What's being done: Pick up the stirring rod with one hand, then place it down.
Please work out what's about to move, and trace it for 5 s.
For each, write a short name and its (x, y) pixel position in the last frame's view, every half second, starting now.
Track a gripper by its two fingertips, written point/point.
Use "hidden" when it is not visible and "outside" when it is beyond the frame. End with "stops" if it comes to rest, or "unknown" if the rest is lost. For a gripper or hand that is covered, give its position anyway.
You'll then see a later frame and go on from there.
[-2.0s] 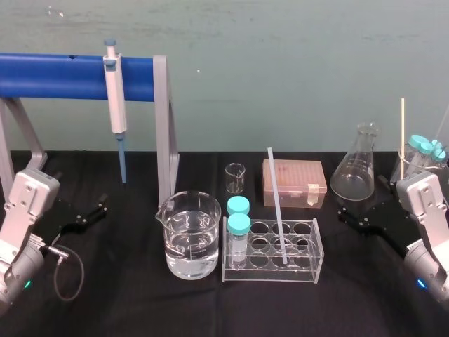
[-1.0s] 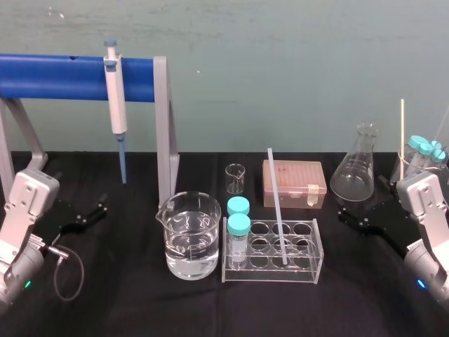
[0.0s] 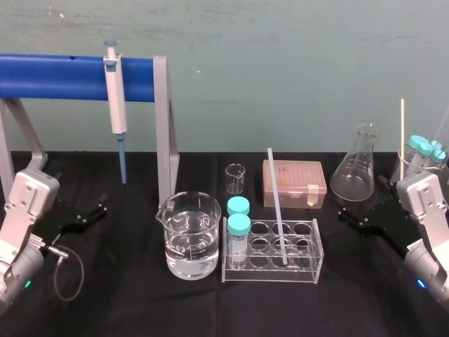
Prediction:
white stirring rod: (278, 206) (278, 206) (278, 206) (278, 206) (278, 206) (278, 206) (278, 206) (278, 206) (277, 205) (277, 200) (278, 191)
robot's right gripper: (338, 199)/(376, 180) (340, 190)/(379, 172) (312, 159)/(348, 150) (263, 175)/(293, 163) (251, 183)/(280, 170) (249, 187)/(279, 174) (252, 185)/(274, 175) (261, 182)/(269, 179) (265, 181)/(267, 180) (263, 173)/(266, 172) (266, 169)/(269, 168)

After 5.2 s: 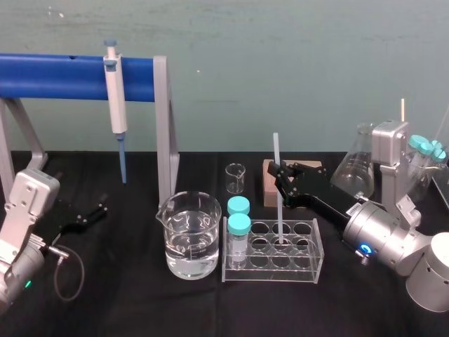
white stirring rod: (279, 188) (306, 135) (331, 122) (331, 126) (329, 128) (328, 129) (327, 130) (326, 131) (325, 132) (314, 143) (301, 156)
robot's right gripper: (267, 166)/(270, 164) (298, 111)/(301, 109) (325, 98)/(329, 96) (324, 102)/(327, 100) (322, 103)/(325, 102) (321, 105)/(324, 103) (319, 106)/(323, 104) (319, 106)/(322, 104) (317, 107)/(321, 106) (318, 108)/(321, 107) (294, 129)/(297, 127)

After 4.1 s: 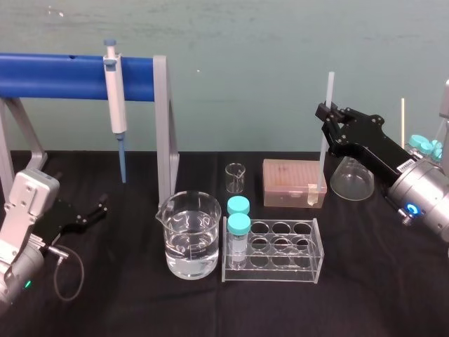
white stirring rod: (325, 132) (312, 145) (299, 159) (286, 172) (281, 179) (281, 187) (281, 195) (280, 201) (278, 203) (276, 205) (275, 206)
robot's right gripper: (317, 107)/(321, 106) (317, 110)/(320, 109) (289, 133)/(292, 131) (276, 149)/(279, 147) (270, 158)/(273, 156) (270, 166)/(273, 164) (272, 172)/(274, 171) (271, 181)/(274, 180) (271, 182)/(274, 180) (262, 184)/(277, 175) (256, 187)/(284, 172)

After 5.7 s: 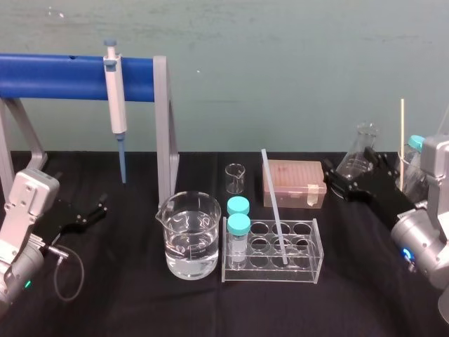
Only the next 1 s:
robot's right gripper: (323, 162)/(362, 151) (325, 179)/(364, 169) (326, 178)/(364, 169)

